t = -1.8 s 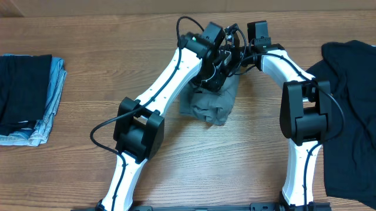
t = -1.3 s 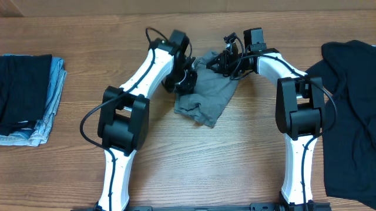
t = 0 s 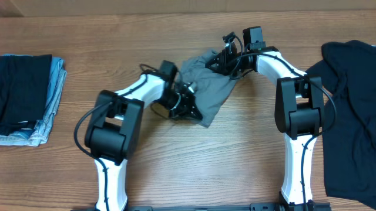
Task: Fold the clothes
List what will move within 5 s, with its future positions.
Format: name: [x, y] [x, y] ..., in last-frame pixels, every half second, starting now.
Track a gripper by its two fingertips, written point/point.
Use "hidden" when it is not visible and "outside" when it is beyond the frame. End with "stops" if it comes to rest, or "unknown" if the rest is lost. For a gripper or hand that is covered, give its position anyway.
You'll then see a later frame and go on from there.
robot's left gripper: [202, 120]/[202, 119] [206, 101]/[206, 101] [203, 109]/[203, 109] [192, 101]/[193, 101] [194, 104]/[194, 104] [192, 103]/[195, 102] [154, 54]/[184, 58] [176, 71]/[198, 75] [183, 81]/[206, 83] [171, 69]/[197, 71] [188, 85]/[207, 84]
robot's right gripper: [207, 67]/[207, 67] [207, 68]/[207, 68] [207, 68]/[207, 68] [207, 69]/[207, 69] [203, 57]/[203, 57] [206, 24]/[220, 26] [283, 37]/[301, 55] [297, 44]/[315, 63] stops

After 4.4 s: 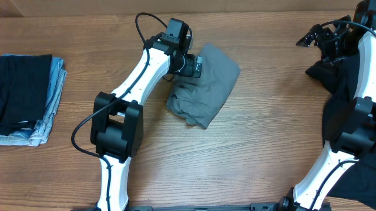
grey folded garment: [204, 86] [206, 86] [221, 93] [221, 93] [219, 93] [214, 92] [215, 93] [213, 83] [152, 67] [54, 52] [7, 74]
robot's left gripper: [175, 69]/[200, 71] [181, 82]/[204, 81] [201, 89]/[201, 89] [183, 78]/[204, 75] [182, 79]/[205, 78] [185, 86]/[207, 84] [199, 93]/[215, 92] [209, 90]/[209, 90] [166, 42]/[167, 41] [42, 48]/[42, 47] outside
robot's right gripper: [297, 44]/[316, 63] [297, 44]/[316, 63] [297, 44]/[316, 63] [296, 51]/[306, 63] [251, 105]/[251, 105] [238, 99]/[238, 99] [237, 99]/[237, 99] [231, 98]/[231, 98] [228, 100]/[240, 104] [228, 100]/[242, 105] [228, 103]/[243, 108]

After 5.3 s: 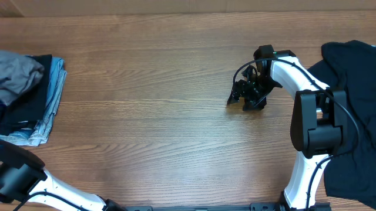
grey folded garment: [10, 76] [15, 77] [17, 79] [16, 82] stops
robot's left gripper: outside [1, 81]/[0, 81] outside [2, 56]/[2, 56] [32, 87]/[32, 87] outside [0, 85]/[0, 85] [41, 20]/[47, 12] [120, 25]/[141, 11] stops
robot's right gripper: [229, 105]/[244, 110] [229, 106]/[244, 111] [229, 106]/[244, 111] [231, 107]/[244, 111] [231, 106]/[244, 111] [230, 106]/[244, 111] [228, 106]/[244, 111] [253, 89]/[266, 95] [274, 73]/[295, 85] stops

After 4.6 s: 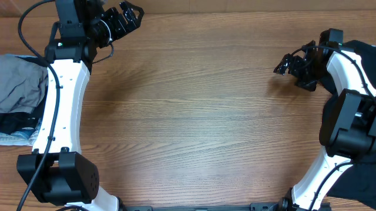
robot's left gripper: [120, 25]/[141, 11] [120, 25]/[141, 11] [120, 25]/[141, 11] [119, 26]/[141, 11] [119, 26]/[141, 11] [119, 26]/[141, 11] [119, 26]/[141, 11] [119, 26]/[141, 11] [119, 26]/[141, 11] [119, 26]/[140, 11] [107, 10]/outside
robot's right gripper: [275, 72]/[295, 83] [275, 72]/[295, 83] [264, 59]/[287, 67] [250, 111]/[283, 82] outside/[353, 182] [266, 143]/[300, 124] [263, 127]/[296, 110] [253, 125]/[282, 114] [252, 126]/[280, 118] stops

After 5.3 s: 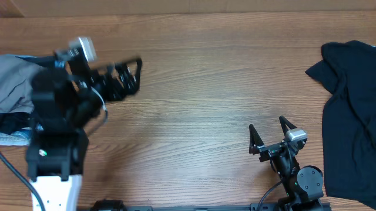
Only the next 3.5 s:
robot's left gripper: [111, 64]/[138, 58] [117, 116]/[140, 111] [108, 132]/[134, 126] [98, 125]/[130, 126] stops

